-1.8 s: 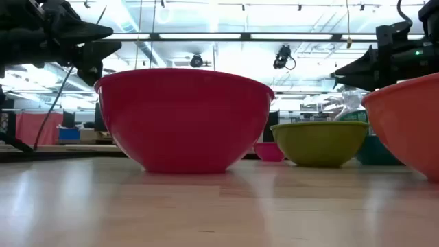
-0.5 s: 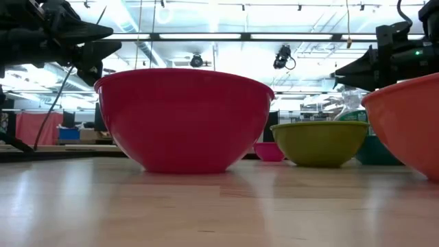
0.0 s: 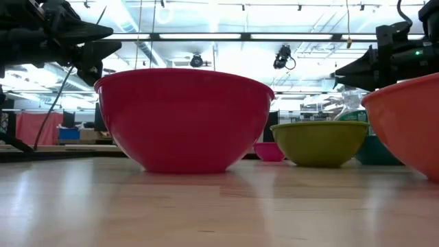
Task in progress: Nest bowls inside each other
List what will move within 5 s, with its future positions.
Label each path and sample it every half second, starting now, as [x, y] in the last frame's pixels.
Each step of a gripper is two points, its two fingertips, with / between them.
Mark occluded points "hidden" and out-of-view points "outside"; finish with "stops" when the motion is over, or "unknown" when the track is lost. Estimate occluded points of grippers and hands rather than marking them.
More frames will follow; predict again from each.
orange bowl: [431, 125] [431, 125] [431, 125] [431, 125] [431, 125] [431, 125] [431, 125] [431, 125] [431, 125] [425, 124] [412, 123]
robot's left gripper: [119, 45]/[112, 33] [119, 45]/[112, 33] [119, 45]/[112, 33] [119, 32]/[111, 18] [111, 15]/outside [113, 13]/[102, 0] [115, 9]/outside [114, 11]/outside [113, 16]/[104, 4] [118, 19]/[109, 8] [126, 17]/[116, 6]
robot's right gripper: [335, 75]/[337, 81] [335, 75]/[337, 81] [335, 75]/[337, 81] [336, 72]/[338, 79] [352, 11]/[349, 22] [310, 47]/[313, 52] [351, 74]/[352, 75] [405, 80]/[401, 80] [434, 107]/[433, 104] [436, 131]/[435, 129] outside

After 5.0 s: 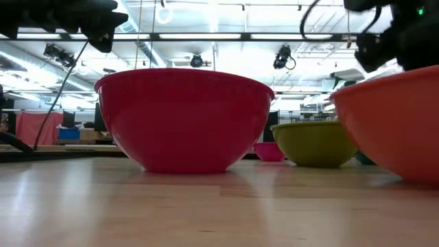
orange bowl: [412, 123] [352, 60] [282, 18] [213, 41] hidden hidden hidden hidden hidden hidden hidden
olive green bowl: [320, 143] [320, 143] [320, 143] [320, 143] [320, 143] [320, 143] [320, 143] [320, 143] [320, 143] [328, 135] [336, 127]
robot's left gripper: [126, 17]/[116, 6] [118, 11]/outside [120, 25]/[112, 13] [114, 27]/[104, 13] [113, 30]/[104, 16] [113, 31]/[103, 17] [111, 33]/[101, 19] [110, 39]/[99, 24] [109, 40]/[99, 25] [110, 38]/[99, 23] [110, 36]/[100, 21]
robot's right gripper: outside [405, 68]/[405, 68] [302, 31]/[303, 33] [244, 68]/[244, 68] [237, 99]/[240, 100] [255, 83]/[267, 86] [304, 106]/[312, 104] [312, 104]/[314, 102] [326, 130]/[327, 126] [338, 143]/[338, 141] [337, 124]/[337, 124]

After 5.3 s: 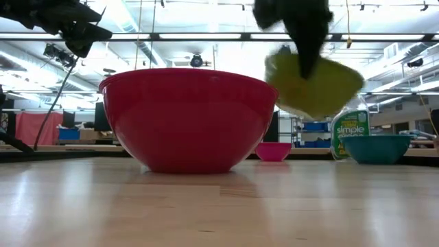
olive green bowl: [312, 84] [249, 46] [212, 52] [210, 78] hidden hidden hidden hidden hidden hidden hidden
teal bowl: [377, 149] [377, 149] [377, 149] [377, 149] [377, 149] [377, 149] [377, 149] [377, 149] [377, 149] [379, 146] [354, 119]
robot's left gripper: [111, 35]/[100, 20] [112, 32]/[101, 17] [112, 32]/[102, 16] [113, 33]/[103, 18] [118, 42]/[109, 27] [138, 61]/[129, 48] [137, 61]/[128, 49] [138, 71]/[131, 58] [152, 58]/[147, 48] [128, 46]/[115, 31] [122, 53]/[108, 39]
robot's right gripper: [306, 77]/[306, 77] [239, 23]/[239, 24] [210, 50]/[210, 50] [214, 78]/[214, 79] [231, 51]/[236, 63] [300, 60]/[304, 62] [345, 106]/[351, 105] [362, 129]/[369, 121] [355, 145]/[362, 135] [363, 151]/[364, 150] [353, 128]/[353, 128]

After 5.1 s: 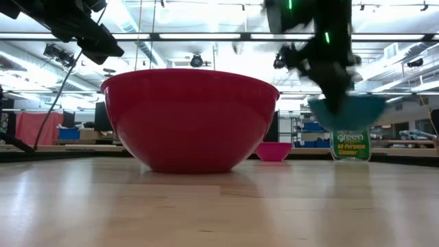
small pink bowl: [272, 152] [272, 152] [272, 152] [272, 152] [272, 152] [272, 152] [275, 150] [280, 144] [286, 139] [271, 111] [237, 64]
robot's right gripper: [334, 114]/[334, 114] [232, 19]/[233, 20] [204, 90]/[204, 90] [203, 95]/[206, 98] [227, 53]/[233, 56] [260, 102]/[265, 99] [264, 137]/[268, 133] [273, 149]/[275, 141] [279, 153]/[279, 151] [291, 117]/[291, 117] [207, 55]/[208, 55]

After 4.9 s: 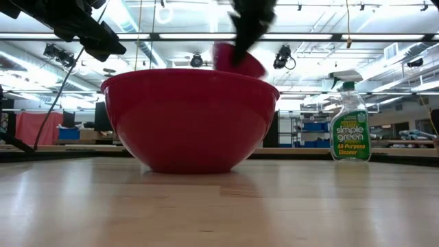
robot's left gripper: [124, 51]/[110, 39] [125, 49]/[112, 36] [125, 49]/[111, 37] [127, 39]/[112, 27] [116, 23]/[102, 10] [111, 30]/[100, 17] [108, 36]/[96, 24] [110, 58]/[97, 46] stops
robot's right gripper: [236, 67]/[236, 67] [198, 122]/[198, 122] [198, 109]/[201, 109] [214, 60]/[219, 65] [271, 53]/[274, 62] [317, 70]/[318, 80] [332, 64]/[331, 75] [333, 69]/[332, 80] [336, 77]/[334, 87] stops

